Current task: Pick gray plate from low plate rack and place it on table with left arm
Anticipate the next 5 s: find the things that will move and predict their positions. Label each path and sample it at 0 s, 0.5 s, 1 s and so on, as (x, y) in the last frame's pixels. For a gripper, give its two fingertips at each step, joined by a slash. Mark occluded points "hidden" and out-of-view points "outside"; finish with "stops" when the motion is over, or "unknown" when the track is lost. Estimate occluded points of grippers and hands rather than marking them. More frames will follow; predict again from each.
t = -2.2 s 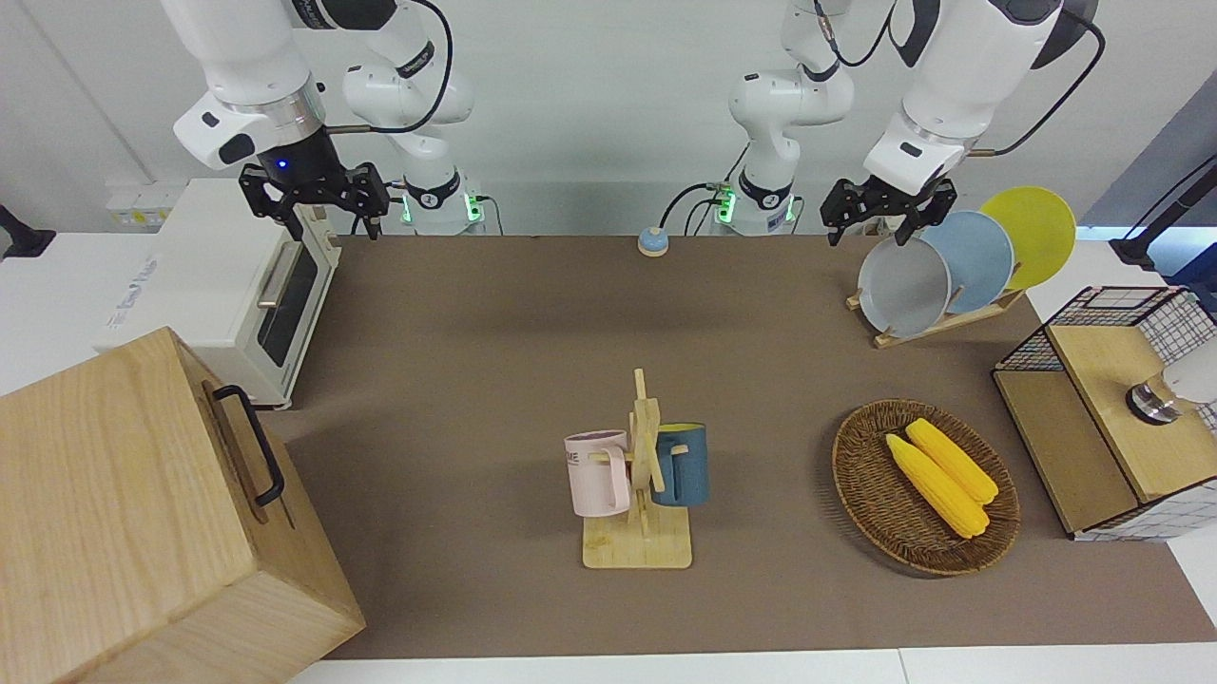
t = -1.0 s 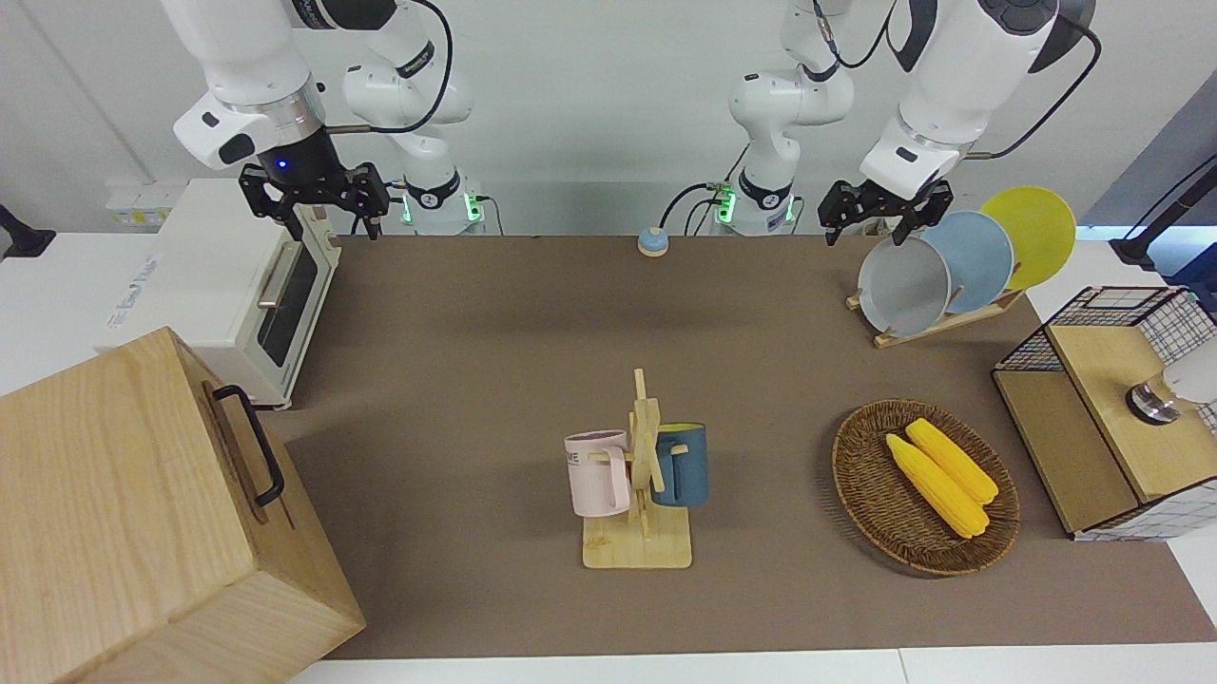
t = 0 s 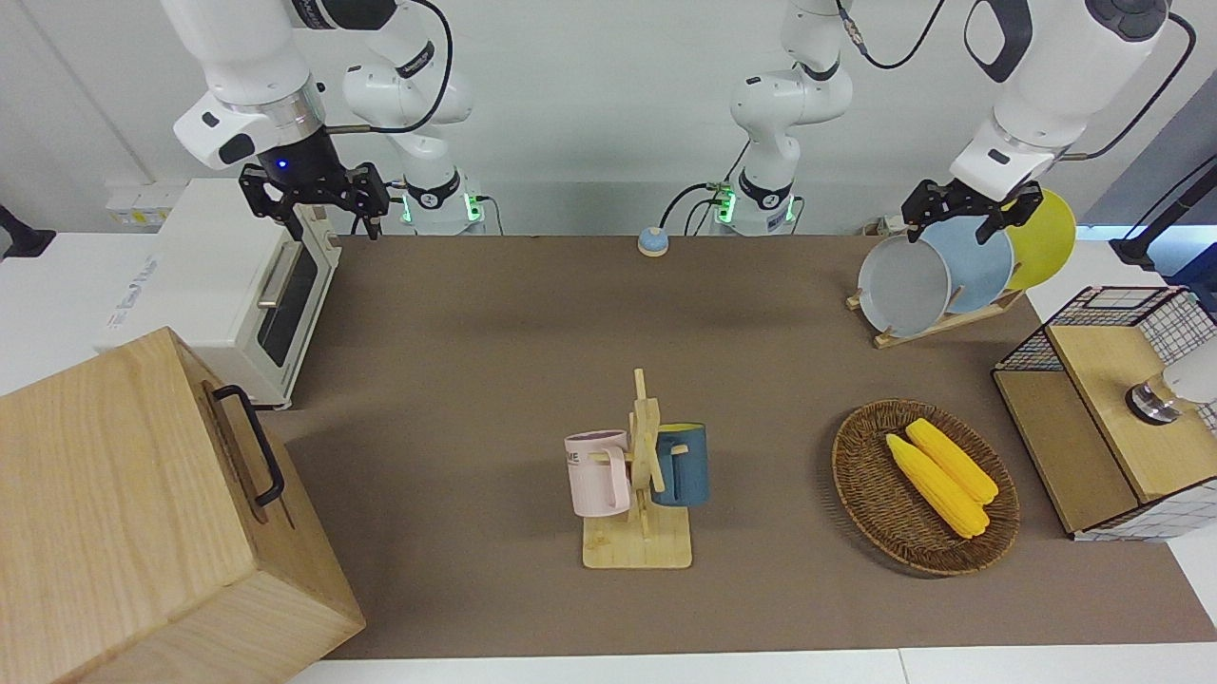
robot's left gripper: (915, 238)/(978, 239) (930, 239)/(992, 239) (927, 243)/(989, 242) (922, 253)/(981, 252) (918, 257)/(976, 256) (919, 269)/(975, 269) (918, 274)/(972, 274) (924, 276)/(961, 276) (930, 277)/(944, 278) (930, 272)/(940, 273) (934, 254)/(943, 254)

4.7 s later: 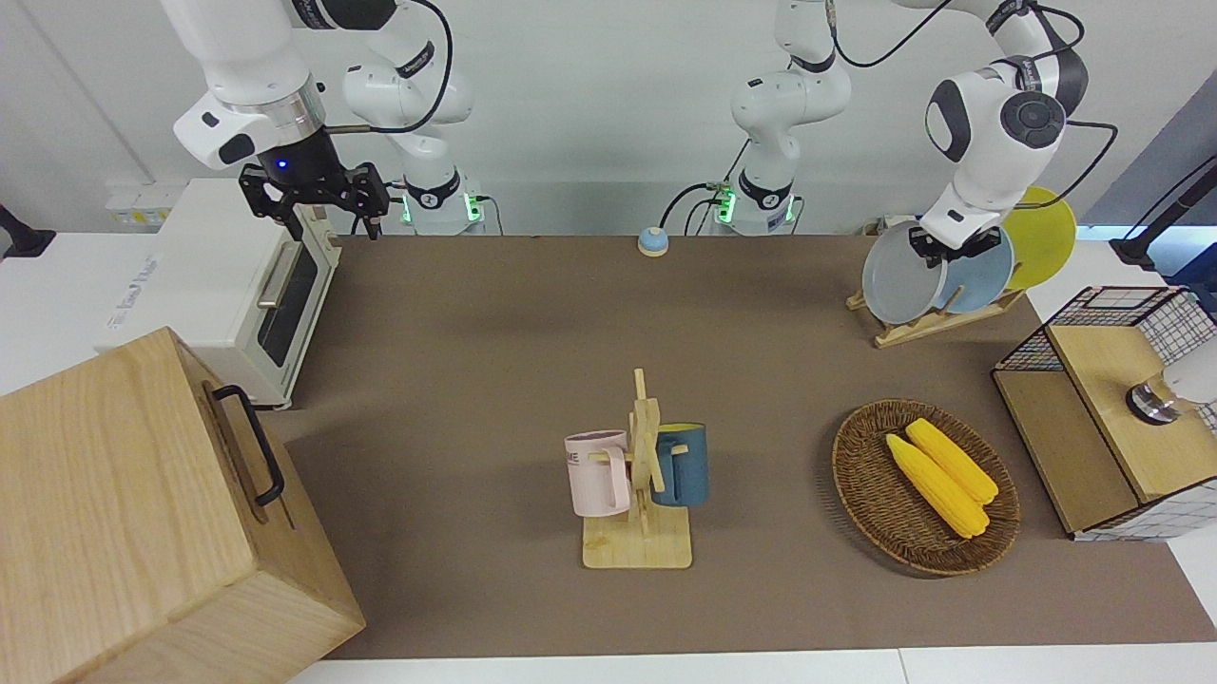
gray plate: (905, 274) (911, 256) (907, 241) (882, 231) (848, 228) (814, 237) (796, 261) (782, 282) (773, 296) (770, 300) (772, 307)
robot's left gripper: (931, 264)/(941, 264) (938, 245)/(946, 245) (935, 231)/(944, 231) (913, 219)/(921, 219) (880, 219)/(887, 220) (847, 232)/(853, 233) (822, 263)/(828, 264) (816, 285)/(821, 287) (803, 300)/(808, 302) (800, 301)/(805, 304) (793, 299)/(818, 310)

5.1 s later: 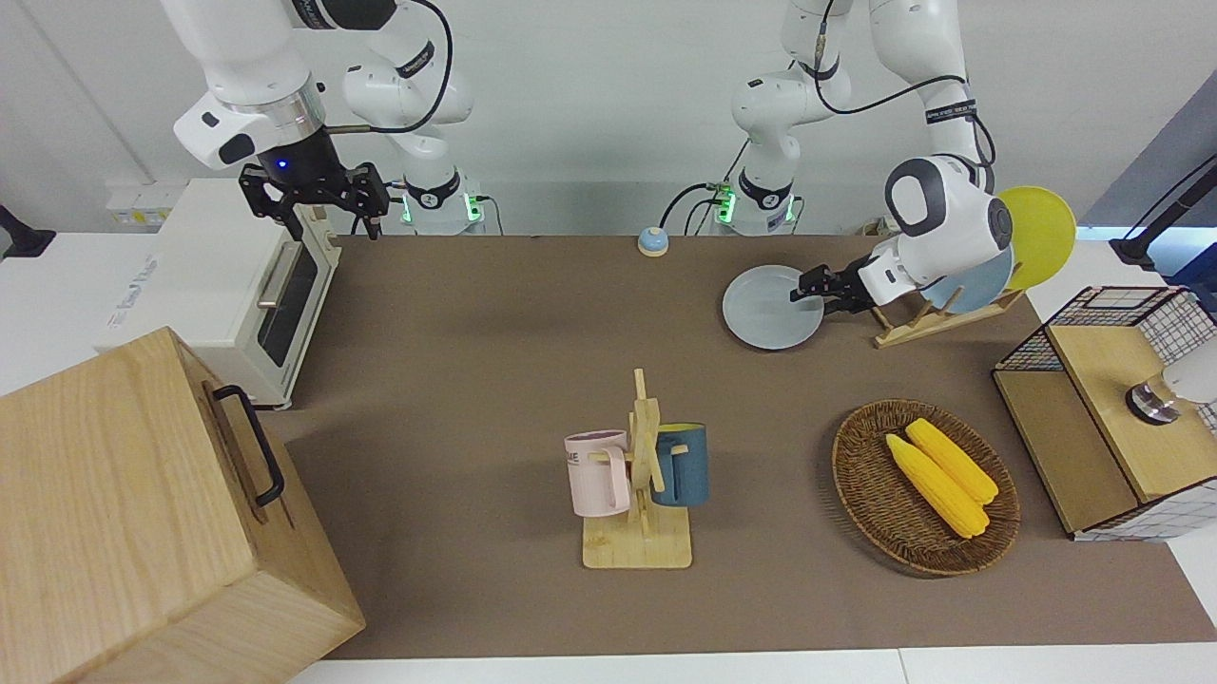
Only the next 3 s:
robot's left gripper: (793, 298)/(821, 310) (802, 299)/(837, 315) (828, 294)/(872, 306) (847, 280)/(899, 284) (879, 259)/(936, 256) (865, 261)/(924, 257) (860, 269)/(918, 266)

